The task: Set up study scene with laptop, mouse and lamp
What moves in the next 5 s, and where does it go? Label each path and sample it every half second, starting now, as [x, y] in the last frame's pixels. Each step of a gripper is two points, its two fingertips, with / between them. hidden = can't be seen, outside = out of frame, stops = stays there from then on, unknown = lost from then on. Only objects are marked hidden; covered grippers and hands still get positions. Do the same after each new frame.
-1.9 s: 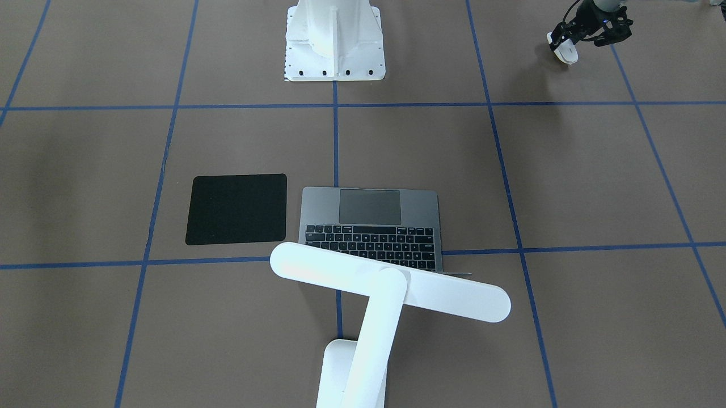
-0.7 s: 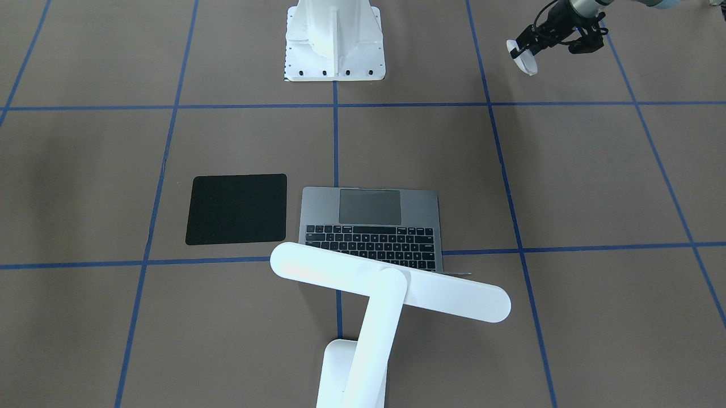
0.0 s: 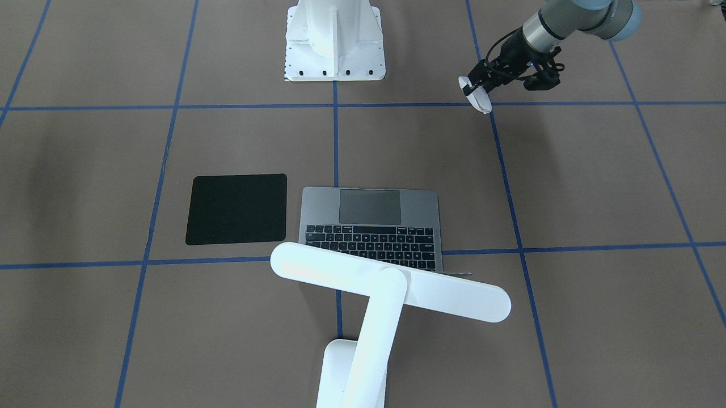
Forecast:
white computer mouse: [475, 95] [436, 110] [391, 127] [314, 157] [267, 177] [250, 186] [232, 195] [231, 200] [234, 203] stops
robot's left gripper: [483, 92]/[467, 92] [430, 112]/[411, 113] [376, 136]/[353, 137] [323, 156]/[297, 156] [265, 174]/[237, 174] [247, 192]/[219, 192] [245, 196]/[218, 195] [248, 195]/[221, 195] [250, 196]/[223, 197] [253, 197]/[221, 198] [251, 191]/[209, 191]

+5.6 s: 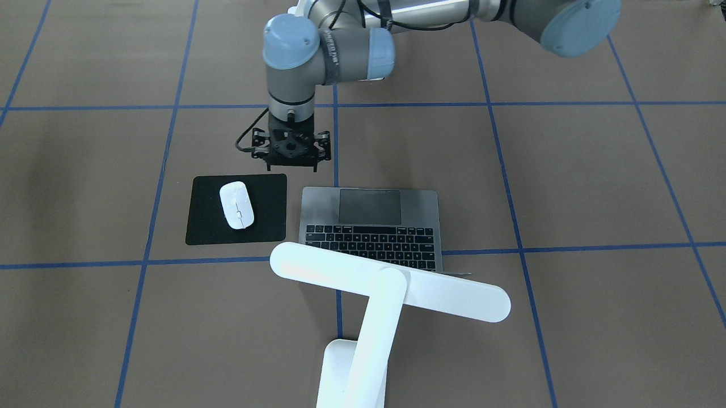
robot's left gripper: [334, 168]/[293, 166] [465, 173]/[424, 164] [623, 169]/[581, 157] [715, 157]/[672, 146] [719, 151]/[680, 141] outside/[686, 137] outside/[696, 136] outside/[706, 135] outside/[714, 134] outside/[716, 134] outside/[714, 126]

